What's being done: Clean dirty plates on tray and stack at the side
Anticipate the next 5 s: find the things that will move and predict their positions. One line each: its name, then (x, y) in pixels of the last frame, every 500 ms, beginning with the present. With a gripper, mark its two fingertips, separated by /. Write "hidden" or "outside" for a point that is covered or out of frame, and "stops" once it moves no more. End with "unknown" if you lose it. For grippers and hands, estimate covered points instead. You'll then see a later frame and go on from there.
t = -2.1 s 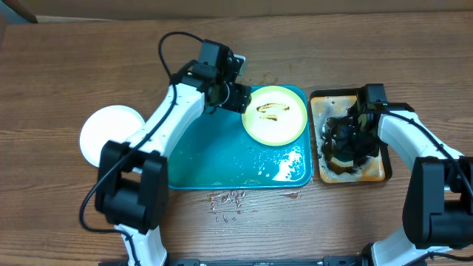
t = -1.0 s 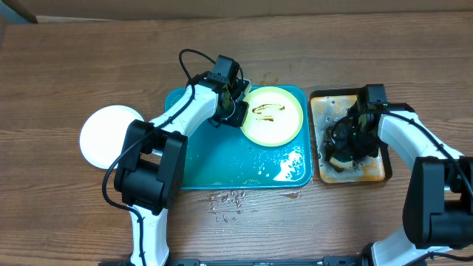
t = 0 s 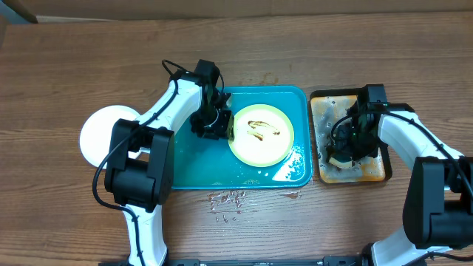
yellow plate: (261, 135) (261, 136) (260, 141) (258, 146) stops
green and yellow sponge: (341, 156) (341, 156) (334, 143) (302, 131) (251, 133) (252, 138) (272, 141) (281, 140) (276, 135) (257, 143) (251, 150)
robot's left gripper: (220, 139)/(233, 140) (229, 143)/(238, 143) stops
robot's right gripper: (342, 152)/(342, 152) (342, 152)/(342, 152) (338, 153)/(338, 153) (296, 126)/(296, 126) (248, 133)/(248, 133) (247, 138)/(248, 138) (281, 142)/(282, 142) (287, 139)/(287, 139) (278, 133)/(278, 133) (258, 144)/(258, 144) (253, 149)/(253, 149)

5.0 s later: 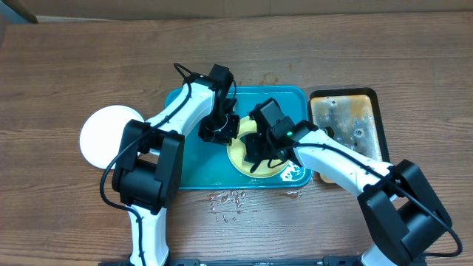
yellow plate: (260, 146) (260, 146) (258, 144) (250, 139) (236, 117) (226, 100) (228, 103) (228, 103) (225, 104) (222, 104) (214, 103)
green and yellow sponge: (251, 150) (264, 153) (291, 142) (325, 126) (333, 138) (340, 148) (339, 146) (336, 140) stops
robot's left gripper: (229, 144)/(229, 144) (229, 144)/(229, 144) (229, 145)/(229, 145) (216, 132)/(216, 132) (187, 109)/(188, 109) (205, 97)/(205, 98) (210, 95)/(210, 95) (211, 97)/(211, 97) (213, 99)/(213, 99) (207, 99)/(208, 99) (187, 103)/(187, 103)
robot's right gripper: (253, 149)/(253, 149) (262, 155)/(263, 155) (289, 143)/(289, 143) (337, 126)/(337, 126) (344, 144)/(344, 144) (342, 145)/(342, 145) (342, 145)/(342, 145) (337, 139)/(337, 139) (334, 138)/(335, 139) (331, 133)/(345, 135) (339, 128)/(355, 130)

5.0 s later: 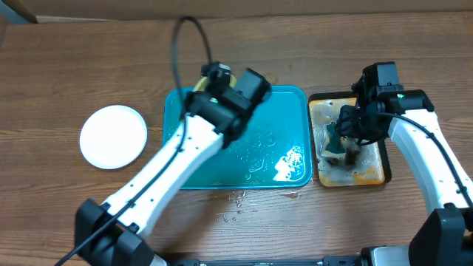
yellow plate: (214, 103) (212, 110) (177, 107) (112, 116) (113, 133) stops
robot's left gripper: (187, 103)/(187, 103) (182, 112)/(182, 112) (135, 114)/(135, 114) (82, 140)/(82, 140) (81, 159)/(94, 146) (102, 141)/(127, 119) (145, 160)/(180, 150) (136, 155)/(175, 154) (126, 170)/(170, 173) stops
robot's right gripper: (339, 128)/(355, 130) (349, 117)/(366, 120) (354, 127)/(372, 129) (355, 129)/(372, 131) (354, 129)/(372, 132) (342, 116)/(373, 120) (332, 138)/(369, 143) (347, 158)/(387, 160) (349, 159)/(390, 160) (350, 159)/(391, 161) (354, 158)/(396, 153)

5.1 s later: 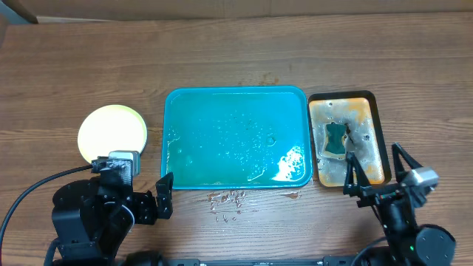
robot's left gripper: (127, 173)/(171, 175) (127, 173)/(171, 176) (127, 173)/(171, 175) (127, 173)/(171, 175) (127, 177)/(171, 180) (138, 153)/(178, 157) stops
robot's right gripper: (352, 153)/(393, 146) (338, 151)/(376, 146) stops

